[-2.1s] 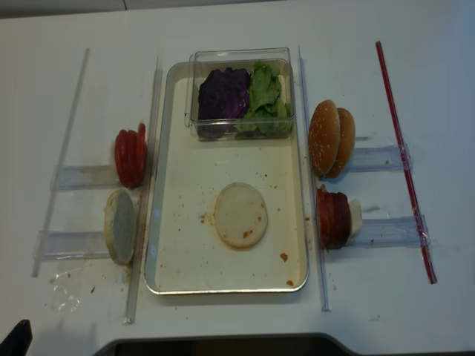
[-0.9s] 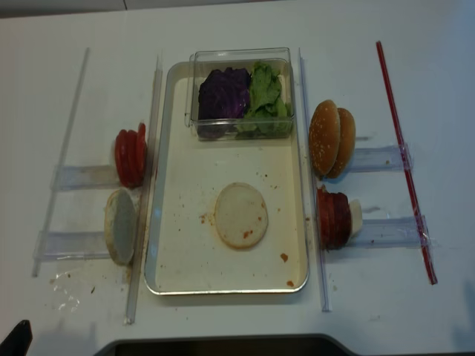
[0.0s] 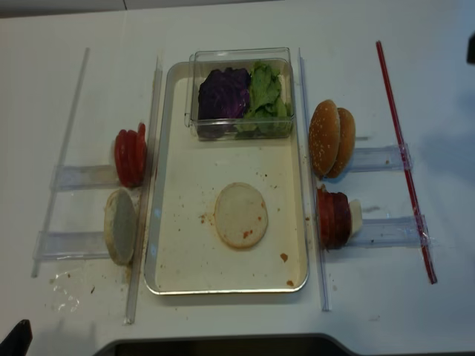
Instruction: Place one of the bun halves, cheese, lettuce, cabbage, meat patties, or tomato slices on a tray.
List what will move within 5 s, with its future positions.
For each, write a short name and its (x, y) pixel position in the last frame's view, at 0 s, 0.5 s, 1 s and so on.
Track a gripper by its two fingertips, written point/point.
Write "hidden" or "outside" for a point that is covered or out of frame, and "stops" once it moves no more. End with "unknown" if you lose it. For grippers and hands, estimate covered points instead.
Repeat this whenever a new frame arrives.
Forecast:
right gripper: outside (324, 45)/(384, 39) (282, 52)/(335, 46) (258, 66)/(305, 59) (249, 83)/(290, 77) (248, 94)/(287, 89) (249, 95)/(284, 91) (248, 100)/(283, 96) (247, 105)/(282, 100) (250, 106)/(279, 103) (254, 106)/(274, 104)

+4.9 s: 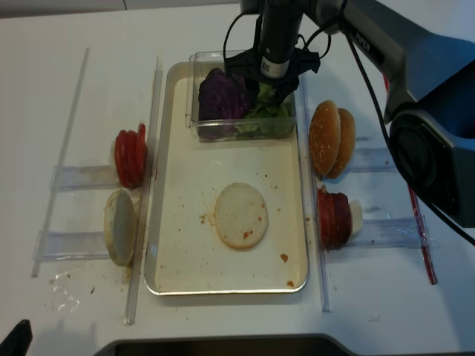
green lettuce leaf: (265, 92) (265, 92) (264, 84) (263, 65) (261, 51) (261, 64) (250, 157) (239, 189) (239, 199) (240, 206) (239, 209)
right gripper: (253, 106)/(275, 104) (260, 105)/(269, 104) (261, 86)/(266, 86) (259, 58)/(265, 58) (257, 37)/(262, 37) (257, 50)/(263, 50) (246, 143)/(252, 143) (233, 178)/(239, 178) (232, 191)/(238, 191) (235, 202)/(241, 202) (226, 208)/(254, 199)

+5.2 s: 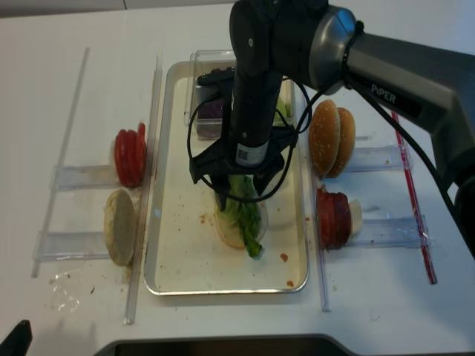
right gripper: (222, 210)/(260, 196) (221, 203)/(265, 184) (224, 177)/(272, 159) (260, 127)/(311, 116) (335, 107)/(389, 101) (431, 122)/(474, 116) outside outside outside outside outside

